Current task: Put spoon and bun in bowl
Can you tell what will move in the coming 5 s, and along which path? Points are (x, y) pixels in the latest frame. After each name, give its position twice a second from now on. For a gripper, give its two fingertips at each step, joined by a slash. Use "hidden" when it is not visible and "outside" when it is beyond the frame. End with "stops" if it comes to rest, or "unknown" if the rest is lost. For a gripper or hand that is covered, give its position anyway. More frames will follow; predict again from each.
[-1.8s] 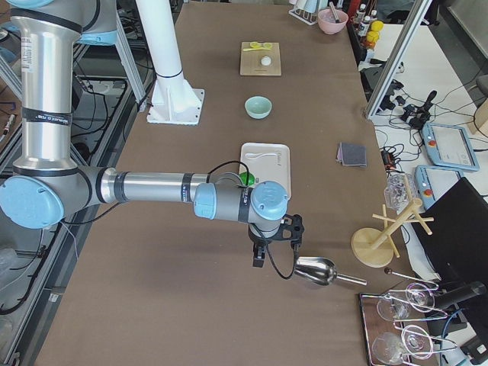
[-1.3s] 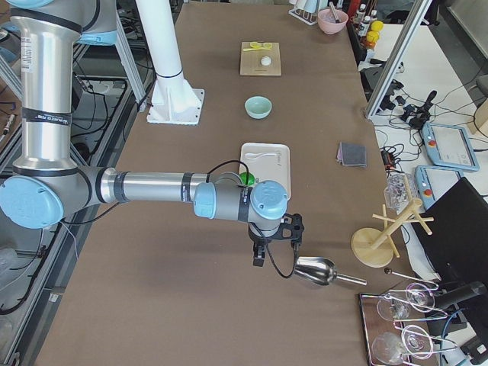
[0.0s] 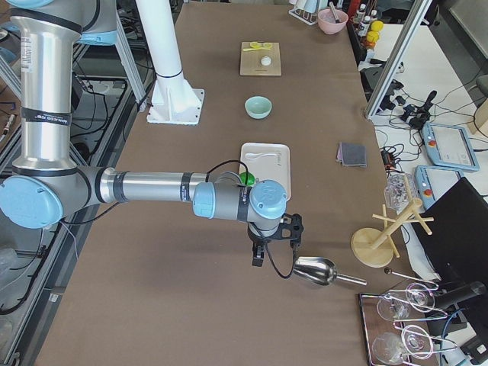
robot's left gripper: outside outside outside (288, 6)/(285, 12) (292, 24)/(288, 29) (285, 44)/(281, 51) (276, 51)/(271, 59) (266, 57)/(261, 64) (264, 59)/(259, 66) (263, 63)/(262, 64) (271, 62)/(270, 63)
robot's right gripper: (260, 232)/(257, 259) (260, 232)/(257, 259) (266, 225)/(265, 252) (279, 204)/(282, 229) (282, 191)/(285, 215) (283, 176)/(286, 198) (282, 166)/(284, 187) (280, 164)/(282, 185) (280, 163)/(282, 184) (278, 161)/(281, 182) (277, 156)/(280, 175)

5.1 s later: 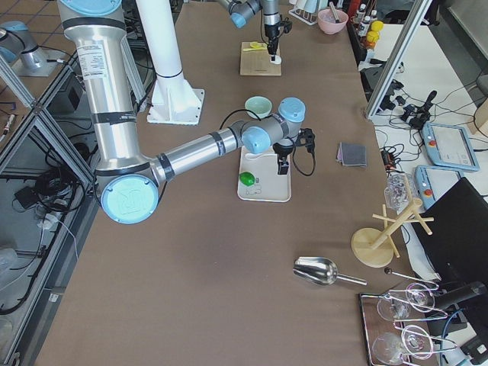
white spoon: (259, 156) (259, 156) (259, 156) (259, 156) (259, 156) (260, 154) (263, 145) (267, 134) (269, 125) (268, 114) (266, 102)
white bun: (276, 59) (274, 66) (273, 73) (272, 75) (271, 76) (272, 77) hidden hidden hidden hidden (256, 109)
robot's left gripper: (273, 62)/(272, 64) (272, 69)/(272, 70) (269, 77)/(268, 78) (268, 79)/(267, 80) (268, 79)/(268, 80) (268, 79)/(268, 80) (264, 86)/(264, 87) (257, 95)/(256, 96) (257, 98)/(257, 100) (260, 91)/(257, 99) (273, 80)/(271, 88)
robot's right gripper: (277, 154)/(280, 173) (271, 144)/(275, 161) (263, 140)/(269, 155) (262, 147)/(267, 161) (262, 152)/(265, 161) (264, 154)/(265, 156) (270, 140)/(271, 143) (274, 128)/(275, 131) (274, 118)/(275, 121) (271, 107)/(272, 110) (272, 102)/(272, 105)

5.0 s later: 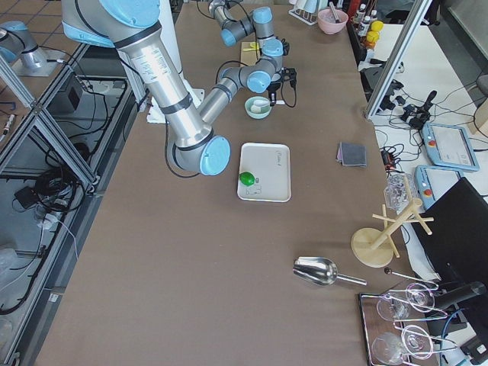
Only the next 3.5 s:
robot's left gripper: (272, 82)/(269, 89) (282, 61)/(279, 68) (287, 46)/(283, 52) (297, 23)/(292, 30) (299, 3)/(294, 11) outside/(289, 5) outside outside
robot's right gripper: (272, 103)/(272, 106) (269, 100)/(270, 103) (271, 93)/(272, 104) (292, 96)/(293, 111) (302, 138)/(305, 155) (301, 187)/(307, 208) (280, 226)/(285, 252) (266, 236)/(267, 264)

